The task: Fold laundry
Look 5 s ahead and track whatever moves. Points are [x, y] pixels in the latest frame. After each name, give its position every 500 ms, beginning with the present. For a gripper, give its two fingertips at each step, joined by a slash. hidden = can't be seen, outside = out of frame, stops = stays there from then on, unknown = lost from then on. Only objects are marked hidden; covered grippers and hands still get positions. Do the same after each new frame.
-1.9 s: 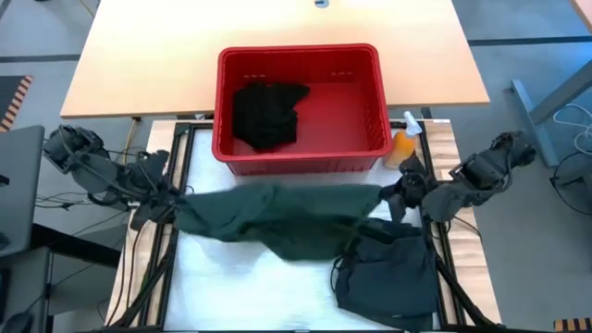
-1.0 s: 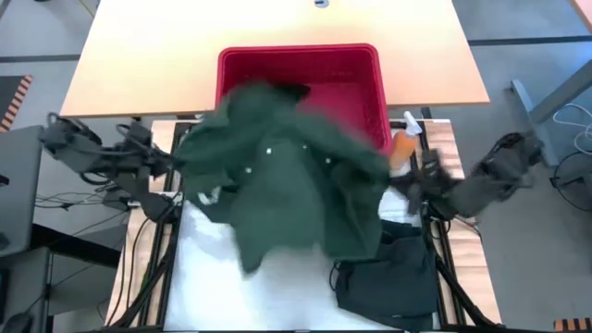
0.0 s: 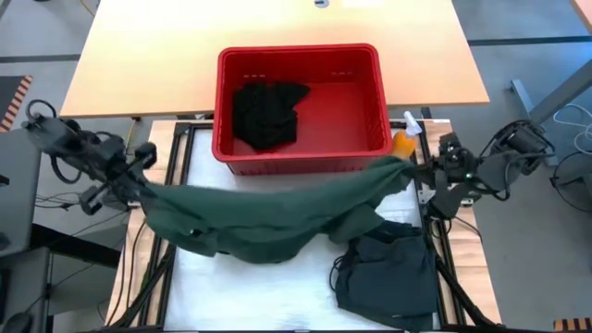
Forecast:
dark green shirt: [273, 212] [271, 165] [253, 168] [258, 184] [259, 178] [276, 242] [275, 259] [275, 262] [276, 265] stops
left gripper: [154, 193]/[151, 196] [137, 137]/[136, 140] [134, 133]/[133, 137] [152, 134]/[152, 137] [147, 163]/[145, 167] [189, 272]/[185, 274] [191, 286]/[187, 288] [189, 294]/[185, 295] [187, 302]/[183, 303] [186, 299]/[179, 301] [212, 261]/[198, 264]
right gripper: [407, 170]/[407, 174] [407, 144]/[406, 147] [380, 174]/[380, 178] [363, 158]/[364, 162] [376, 174]/[378, 177] [366, 255]/[368, 259] [370, 279]/[373, 281] [371, 287]/[375, 290] [373, 296]/[376, 298] [376, 293]/[386, 300] [366, 256]/[382, 267]

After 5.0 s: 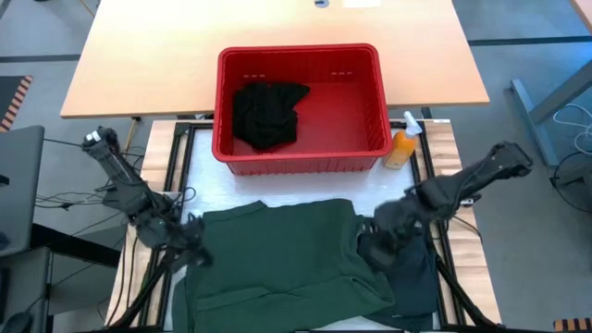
red plastic basket: [302, 109] [302, 109] [302, 109] [302, 109] [302, 109] [302, 108] [303, 120] [303, 131] [304, 128] [304, 116] [304, 111]
left gripper: [212, 261]/[198, 264] [220, 241]/[203, 250] [225, 227]/[202, 243] [214, 235]/[202, 243] [209, 238]/[205, 241] [209, 228]/[205, 230] [202, 232]/[198, 234] [195, 236]/[191, 237] [194, 238]/[190, 239] [196, 239]/[192, 240] [195, 251]/[192, 252]
right gripper: [366, 256]/[382, 267] [337, 230]/[352, 237] [324, 218]/[340, 222] [327, 217]/[338, 219] [331, 215]/[335, 216] [330, 203]/[334, 203] [339, 222]/[343, 222] [348, 241]/[352, 241] [345, 234]/[348, 234] [333, 208]/[337, 208] [330, 218]/[334, 218]

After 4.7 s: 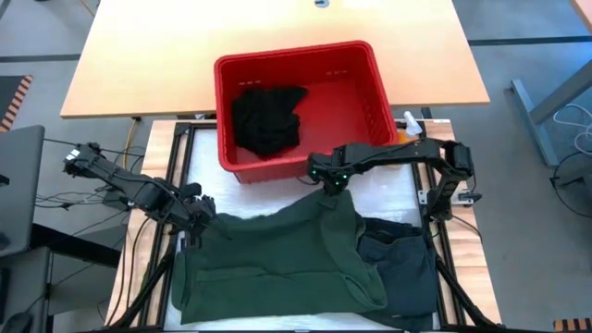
dark green shirt: [278, 262] [278, 270] [279, 278] [279, 282] [279, 283] [279, 283] [279, 283] [279, 283] [279, 283] [279, 282] [280, 278]
left gripper: [197, 240]/[193, 240] [194, 259]/[191, 260] [192, 279]/[188, 279] [194, 293]/[191, 293] [199, 297]/[192, 297] [205, 299]/[191, 299] [209, 297]/[194, 297] [213, 294]/[197, 294] [217, 290]/[202, 291] [219, 284]/[207, 285] [218, 272]/[214, 272]
right gripper: [328, 198]/[332, 198] [331, 232]/[335, 232] [334, 265]/[338, 266] [341, 287]/[345, 288] [347, 294]/[354, 295] [352, 298]/[364, 302] [359, 292]/[369, 299] [361, 287]/[372, 297] [358, 285]/[370, 294] [356, 281]/[369, 290] [356, 267]/[369, 274]

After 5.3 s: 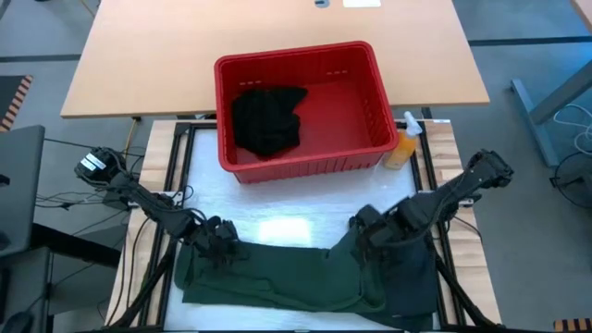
dark green shirt: [282, 275] [283, 270] [279, 266] [268, 254] [266, 246] [270, 231] [272, 225] [273, 220] [274, 216] stops
left gripper: [221, 265]/[217, 265] [229, 252]/[226, 252] [228, 246]/[224, 246] [220, 236]/[216, 236] [219, 236]/[215, 236] [222, 233]/[219, 233] [221, 232]/[216, 231] [220, 233]/[212, 231] [218, 233]/[208, 230] [212, 225]/[201, 225] [212, 219]/[201, 222]
right gripper: [355, 255]/[368, 261] [344, 240]/[359, 250] [327, 251]/[340, 254] [320, 242]/[326, 243] [324, 230]/[328, 230] [336, 202]/[340, 203] [337, 201]/[343, 202] [334, 205]/[344, 206] [332, 210]/[345, 211] [333, 215]/[346, 215] [334, 221]/[346, 221]

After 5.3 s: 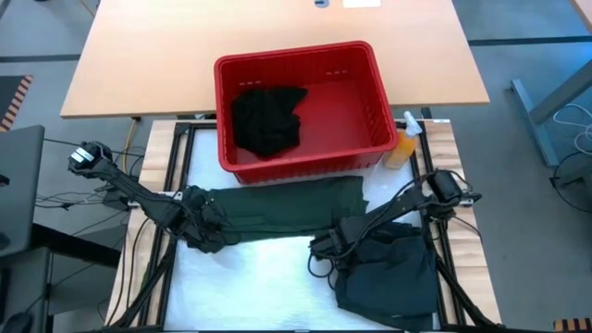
dark green shirt: [273, 212] [273, 212] [273, 212] [272, 216] [272, 223] [272, 227] [276, 228] [278, 230] [274, 230] stops
left gripper: [218, 218]/[207, 223] [235, 221]/[226, 230] [251, 225]/[244, 236] [262, 233]/[257, 239] [259, 237]/[257, 240] [255, 235]/[252, 238] [272, 235]/[269, 239] [287, 235]/[284, 239] [282, 231]/[276, 239] [276, 228]/[268, 238] [291, 230]/[282, 241]
right gripper: [332, 228]/[345, 227] [332, 224]/[346, 221] [332, 221]/[344, 218] [333, 221]/[341, 219] [334, 221]/[339, 220] [333, 221]/[338, 220] [329, 218]/[334, 216] [324, 210]/[329, 208] [321, 208]/[326, 206] stops

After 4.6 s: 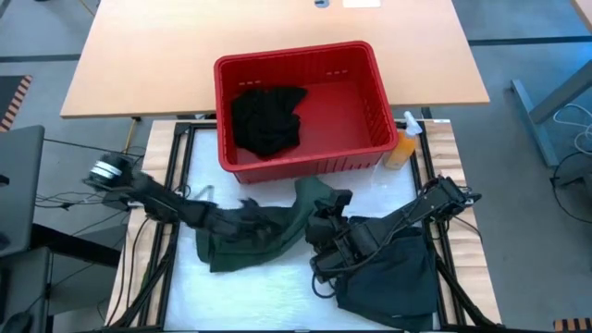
left gripper: [275, 228]/[266, 238] [295, 231]/[286, 242] [295, 232]/[285, 244] [240, 217]/[234, 223] [224, 209]/[222, 211] [230, 212]/[226, 218] [242, 217]/[234, 228] [266, 226]/[256, 238] [286, 245]/[273, 249] [286, 244]/[272, 244] [284, 240]/[269, 239]
right gripper: [317, 205]/[322, 203] [321, 209]/[325, 207] [323, 209]/[327, 208] [286, 212]/[290, 210] [260, 226]/[265, 225] [261, 237]/[265, 240] [266, 245]/[269, 255] [300, 240]/[310, 239] [331, 261]/[342, 266] [339, 274]/[350, 281] [340, 279]/[352, 287]

